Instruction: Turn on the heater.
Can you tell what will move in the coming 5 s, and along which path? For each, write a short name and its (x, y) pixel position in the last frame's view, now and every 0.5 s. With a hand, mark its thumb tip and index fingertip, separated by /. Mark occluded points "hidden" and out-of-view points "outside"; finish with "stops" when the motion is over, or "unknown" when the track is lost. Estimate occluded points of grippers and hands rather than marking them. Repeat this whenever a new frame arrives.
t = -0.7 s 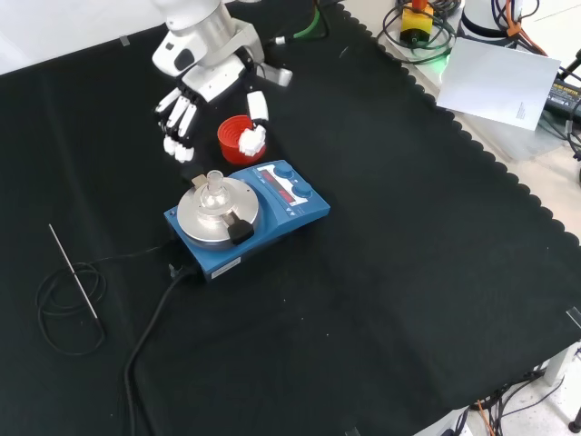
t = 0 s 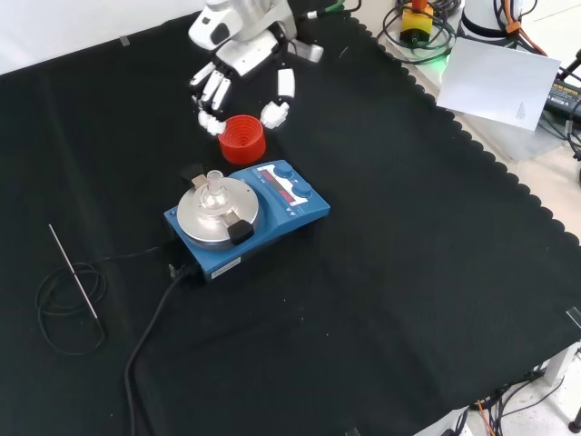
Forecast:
white five-fingered robot hand: (270, 120)/(217, 130) (292, 119)/(239, 135) (312, 119)/(260, 140) (322, 117)/(273, 143) (332, 116)/(287, 147) (340, 120)/(298, 158) (347, 127)/(309, 170) (350, 134)/(312, 177) (344, 137)/(308, 181) (341, 139)/(305, 182) (338, 141)/(303, 184)

